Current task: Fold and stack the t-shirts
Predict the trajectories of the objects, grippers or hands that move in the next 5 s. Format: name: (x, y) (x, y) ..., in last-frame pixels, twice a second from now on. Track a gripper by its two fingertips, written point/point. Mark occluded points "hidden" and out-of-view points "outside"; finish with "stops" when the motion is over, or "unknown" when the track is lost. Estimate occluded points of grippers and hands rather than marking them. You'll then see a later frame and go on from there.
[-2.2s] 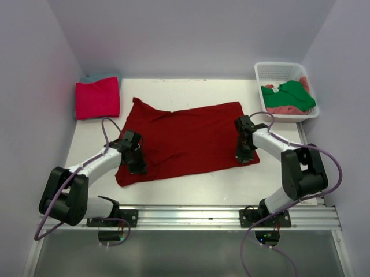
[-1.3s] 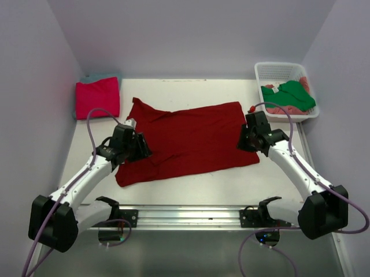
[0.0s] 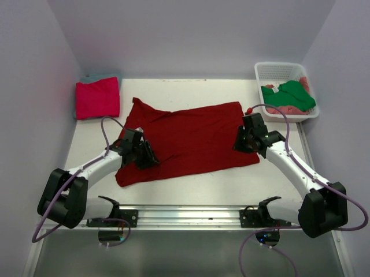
robot's left gripper: (153, 164)/(158, 162) (157, 165)/(158, 164) (152, 162)/(155, 161) (151, 165)/(156, 163) (153, 163)/(158, 161) (155, 165)/(157, 164) (154, 166)/(157, 164) (154, 163)/(158, 162) (157, 162)/(157, 162) (157, 159)/(157, 159) (159, 154)/(159, 154)

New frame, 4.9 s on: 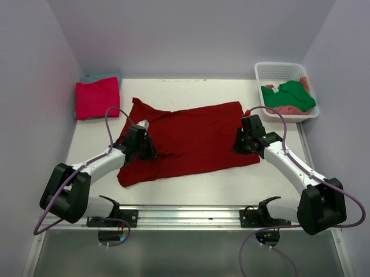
robot's left gripper: (158, 155)/(158, 155) (163, 145)/(163, 145) (165, 140)/(165, 140) (167, 135)/(167, 135) (166, 139)/(170, 139) (166, 130)/(170, 131) (157, 151)/(157, 151) (155, 157)/(155, 157) (156, 159)/(156, 159) (155, 164)/(155, 164) (153, 168)/(153, 168)
robot's right gripper: (232, 150)/(234, 150) (232, 151)/(234, 151) (231, 153)/(233, 153) (230, 153)/(232, 154) (230, 154)/(232, 155) (230, 155)/(231, 155) (217, 150)/(217, 150) (178, 142)/(178, 142) (163, 145)/(163, 145) (157, 146)/(157, 146) (160, 137)/(160, 137)

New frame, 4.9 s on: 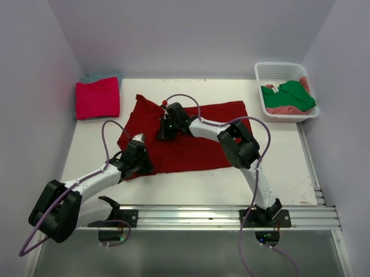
robot's left gripper: (154, 167)/(154, 167) (153, 168)/(153, 168) (153, 169)/(153, 169) (150, 163)/(150, 163) (150, 145)/(157, 144) (149, 146)/(156, 146) (151, 141)/(154, 141) (151, 142)/(152, 142) (150, 136)/(150, 136) (140, 133)/(150, 131) (142, 117)/(158, 113)
robot's right gripper: (159, 138)/(159, 138) (165, 130)/(165, 130) (167, 128)/(167, 128) (172, 121)/(172, 121) (168, 159)/(168, 159) (171, 162)/(171, 162) stops

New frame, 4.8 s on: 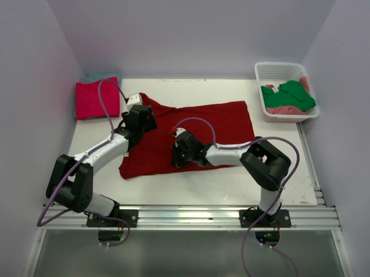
robot's left gripper: (138, 125)/(152, 121) (149, 112)/(162, 105) (133, 95)/(145, 86) (135, 100)/(147, 92) (138, 97)/(144, 93) (138, 97)/(141, 95) (140, 96)/(144, 93) (143, 96)/(143, 96) (143, 97)/(143, 96) (142, 94)/(142, 93) (141, 98)/(142, 97)
robot's right gripper: (172, 164)/(172, 164) (176, 139)/(178, 138) (200, 137)/(204, 136) (207, 143)/(211, 142) (207, 144)/(211, 143) (207, 146)/(210, 145) (207, 147)/(210, 146) (207, 149)/(211, 148) (207, 149)/(211, 148) (209, 145)/(215, 144) (206, 143)/(220, 142)

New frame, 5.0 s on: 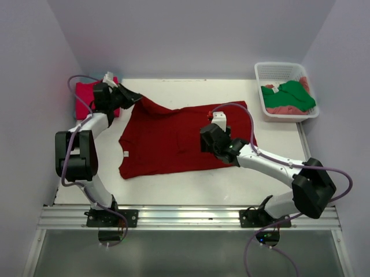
robot's left gripper: (141, 97)/(142, 96) (145, 103)/(145, 103) (142, 106)/(143, 105) (134, 120)/(139, 116) (134, 125)/(139, 121) (132, 124)/(138, 120) (131, 128)/(137, 124) (135, 125)/(138, 123) (139, 123)/(139, 123) (143, 121)/(143, 121) (145, 121)/(145, 121)
robot's right gripper: (205, 143)/(220, 141) (207, 124)/(226, 126) (208, 121)/(226, 123) (202, 128)/(221, 127) (204, 135)/(222, 134) (204, 136)/(222, 135) (204, 136)/(223, 135) (205, 136)/(222, 135) (206, 136)/(220, 135) (224, 126)/(224, 126) (236, 109)/(248, 112)

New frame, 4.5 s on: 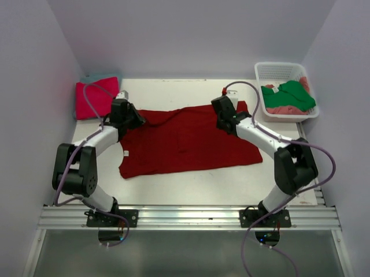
dark red t-shirt: (190, 140) (191, 141) (192, 141) (193, 141) (193, 142) (196, 139) (194, 145) stops
robot's left gripper: (144, 120)/(144, 120) (146, 122)/(146, 122) (147, 127)/(147, 127) (147, 129)/(147, 129) (147, 129)/(147, 129) (138, 115)/(138, 115) (139, 122)/(139, 122) (141, 136)/(141, 136) (143, 143)/(143, 143) stops
robot's right gripper: (225, 124)/(225, 124) (236, 108)/(248, 111) (238, 101)/(250, 103) (237, 100)/(245, 102) (243, 104)/(243, 104) (250, 92)/(250, 92) (253, 113)/(253, 113) (256, 128)/(256, 128) (253, 129)/(256, 129) (252, 131)/(259, 134) (250, 139)/(256, 141)

